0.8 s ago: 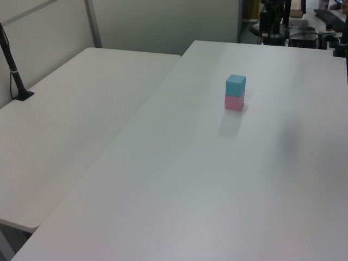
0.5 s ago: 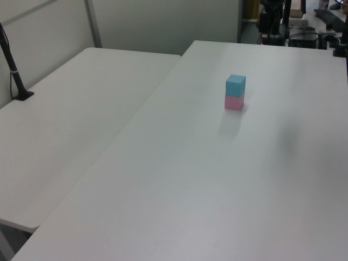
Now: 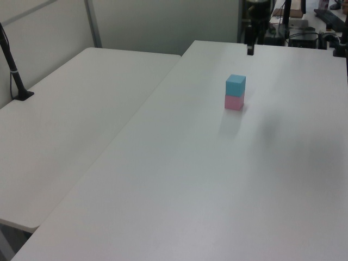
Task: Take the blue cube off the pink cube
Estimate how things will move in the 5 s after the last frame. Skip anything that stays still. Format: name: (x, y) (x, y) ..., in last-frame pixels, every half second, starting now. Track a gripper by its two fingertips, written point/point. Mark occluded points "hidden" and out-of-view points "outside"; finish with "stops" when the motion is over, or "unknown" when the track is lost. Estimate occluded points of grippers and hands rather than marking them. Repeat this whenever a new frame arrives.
blue cube: (235, 85) (235, 85) (233, 86) (232, 88) (231, 89) (231, 88) (231, 88) (233, 87) (260, 62) (273, 75) (274, 80)
gripper: (262, 45)/(252, 55) (243, 69)/(234, 80) (236, 81)/(231, 90) (233, 85)/(232, 87) (240, 75)/(235, 82) (244, 66)/(236, 76) (239, 78)/(232, 89) (235, 84)/(231, 92) (263, 59)/(260, 65) (276, 71)/(275, 78) (279, 61)/(274, 71)

